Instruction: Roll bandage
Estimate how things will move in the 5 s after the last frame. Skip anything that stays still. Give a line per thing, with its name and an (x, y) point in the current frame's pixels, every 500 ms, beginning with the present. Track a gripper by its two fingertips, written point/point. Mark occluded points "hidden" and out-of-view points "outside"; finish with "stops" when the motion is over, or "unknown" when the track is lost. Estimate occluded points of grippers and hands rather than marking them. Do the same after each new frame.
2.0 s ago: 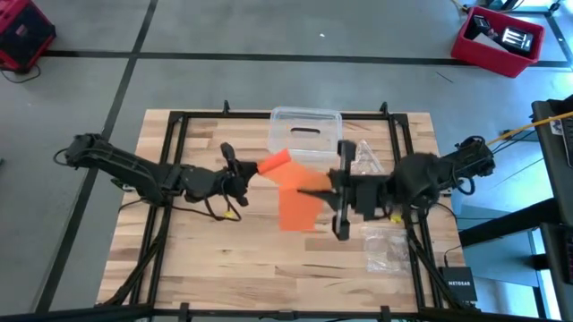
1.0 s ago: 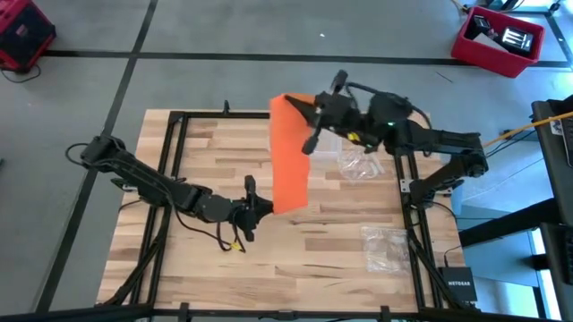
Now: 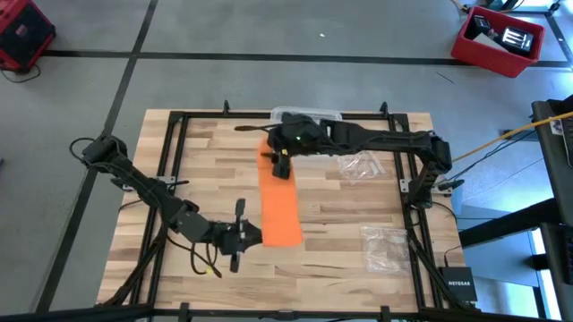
orange bandage: (279, 192) (280, 206) (280, 213) (272, 210) (263, 236) (260, 252) (260, 252) (260, 254) stops
robot's left gripper: (271, 240)/(271, 241) (264, 247)/(264, 248) (259, 255)/(259, 256) (249, 248)/(249, 249) (241, 261)/(240, 262) (237, 263)/(237, 264) (241, 260)/(241, 261) (246, 263)/(246, 263) (239, 273)/(238, 273) (230, 282)/(229, 283) (232, 291)/(231, 292)
robot's right gripper: (262, 153)/(265, 140) (273, 164)/(278, 149) (280, 180)/(284, 166) (275, 187)/(279, 173) (304, 187)/(307, 171) (297, 211)/(296, 195) (267, 261)/(263, 244) (257, 265)/(255, 253) (263, 237)/(263, 237) (289, 194)/(289, 193) (292, 198)/(292, 193)

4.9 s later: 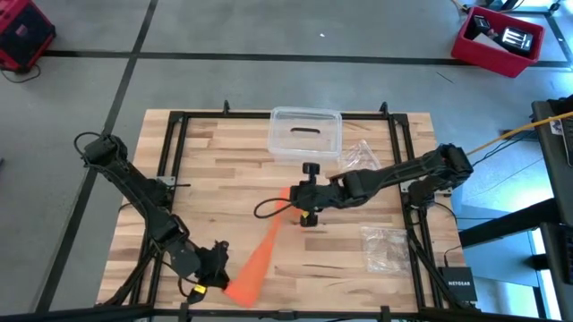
orange bandage: (261, 255) (263, 264) (272, 228) (277, 219) (277, 215) (279, 205) (280, 198) (280, 197) (282, 202) (286, 209) (289, 220)
robot's left gripper: (230, 289)/(229, 290) (243, 278)/(242, 279) (258, 222)/(258, 223) (262, 210)/(262, 211) (262, 209)/(261, 211) (258, 191)/(258, 192) (259, 182)/(259, 184) (260, 178)/(260, 180) (259, 176)/(260, 177) (267, 175)/(267, 177) (274, 191)/(274, 192)
robot's right gripper: (292, 194)/(292, 192) (306, 201)/(307, 186) (293, 234)/(294, 217) (287, 221)/(291, 205) (279, 215)/(282, 199) (281, 207)/(281, 205) (280, 216)/(280, 215) (281, 221)/(281, 221) (284, 243)/(284, 243) (287, 251)/(287, 251) (286, 254)/(286, 254)

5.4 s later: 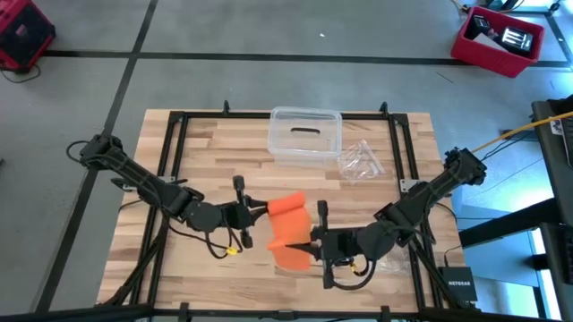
orange bandage: (289, 230) (288, 229) (286, 228) (286, 230) (286, 232) (286, 234) (285, 236) (287, 235) (287, 259) (285, 261) (284, 251)
robot's left gripper: (274, 204)/(275, 205) (272, 216)/(272, 217) (275, 240)/(274, 241) (274, 255)/(274, 256) (274, 258)/(274, 259) (274, 259)/(274, 260) (275, 259)/(275, 260) (275, 258)/(275, 259) (280, 254)/(280, 255) (271, 258)/(271, 259) (269, 237)/(269, 238)
robot's right gripper: (286, 245)/(286, 245) (285, 222)/(285, 222) (280, 200)/(280, 200) (277, 186)/(278, 184) (274, 204)/(278, 189) (275, 212)/(279, 192) (279, 221)/(282, 199) (288, 208)/(292, 185) (279, 184)/(288, 165) (319, 225)/(319, 200) (307, 253)/(308, 229)

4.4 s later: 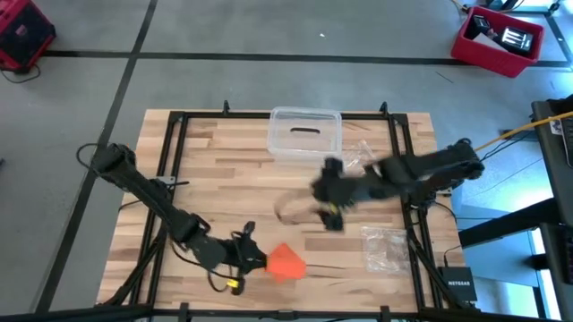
orange bandage: (286, 263) (285, 253) (284, 244) (282, 234) (281, 227) (281, 231) (278, 241) (278, 237) stops
robot's left gripper: (275, 263)/(275, 265) (268, 238)/(268, 239) (270, 235)/(269, 237) (270, 235)/(270, 236) (266, 233)/(266, 234) (262, 254)/(261, 255) (260, 253)/(260, 254) (263, 236)/(262, 237) (265, 231)/(265, 232) stops
robot's right gripper: (310, 212)/(311, 188) (313, 255)/(314, 230) (289, 233)/(292, 214) (282, 211)/(283, 208) (292, 211)/(292, 211) (291, 186)/(291, 186) (289, 202)/(289, 201) (292, 219)/(292, 219) (291, 224)/(292, 221) (306, 224)/(307, 204) (315, 236)/(317, 217)

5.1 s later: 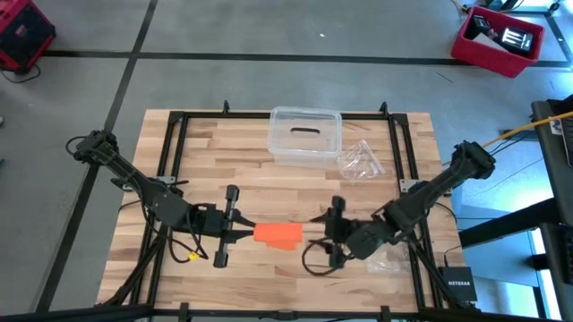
orange bandage: (278, 234) (279, 234) (279, 232) (279, 202) (278, 210) (279, 216) (275, 205) (275, 205) (276, 206) (279, 209) (285, 218)
robot's left gripper: (265, 230)/(265, 231) (265, 229)/(265, 230) (266, 227)/(265, 229) (260, 187)/(260, 188) (261, 198)/(261, 200) (261, 201)/(261, 202) (260, 202)/(260, 203) (261, 200)/(261, 202) (260, 199)/(260, 201) (262, 185)/(262, 186) (268, 181)/(268, 181)
robot's right gripper: (308, 241)/(310, 222) (288, 240)/(290, 222) (281, 239)/(281, 229) (281, 246)/(281, 246) (279, 241)/(279, 240) (287, 238)/(288, 224) (295, 234)/(297, 215) (287, 220)/(290, 202) (273, 221)/(273, 211) (277, 239)/(277, 238) (282, 270)/(282, 270)

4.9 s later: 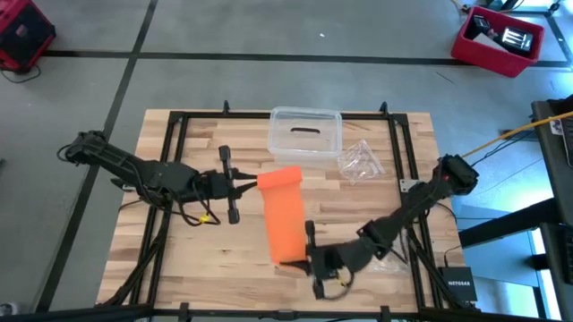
orange bandage: (284, 214) (289, 234) (292, 248) (289, 237) (287, 222) (286, 220) (286, 228) (287, 231) (284, 231) (281, 225) (280, 223)
robot's left gripper: (266, 178)/(266, 179) (275, 208)/(275, 208) (275, 229)/(275, 229) (275, 231)/(275, 231) (272, 242)/(272, 242) (270, 254)/(270, 254) (273, 260)/(273, 261) (274, 263)/(273, 264) stops
robot's right gripper: (281, 265)/(281, 264) (288, 279)/(288, 279) (289, 274)/(289, 274) (276, 239)/(276, 239) (275, 191)/(275, 191) (269, 183)/(269, 182) (265, 192)/(271, 182) (271, 205)/(277, 190) (268, 203)/(275, 187) (271, 191)/(276, 175) (278, 203)/(284, 188)

